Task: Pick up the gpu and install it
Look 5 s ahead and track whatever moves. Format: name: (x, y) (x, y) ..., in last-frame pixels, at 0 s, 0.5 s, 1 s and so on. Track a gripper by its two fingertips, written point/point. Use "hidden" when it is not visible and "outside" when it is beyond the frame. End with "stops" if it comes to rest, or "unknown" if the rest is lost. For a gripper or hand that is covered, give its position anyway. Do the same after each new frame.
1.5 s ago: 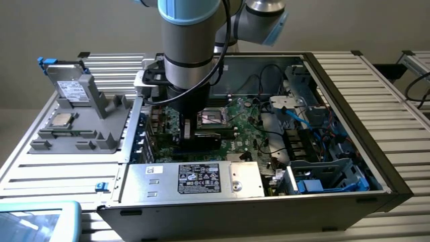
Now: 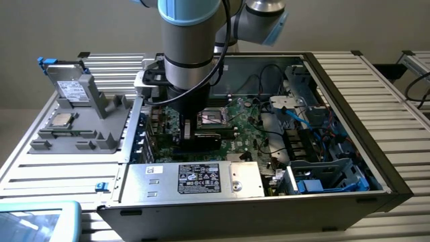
gripper: (189, 138)/(188, 144) (189, 138)/(188, 144) (189, 138)/(188, 144) (189, 138)/(188, 144) (189, 136)/(188, 145) (189, 134)/(188, 146) (189, 131)/(188, 143) (189, 131)/(188, 142) (188, 126)/(187, 137) (188, 125)/(187, 133) (188, 128)/(187, 129)

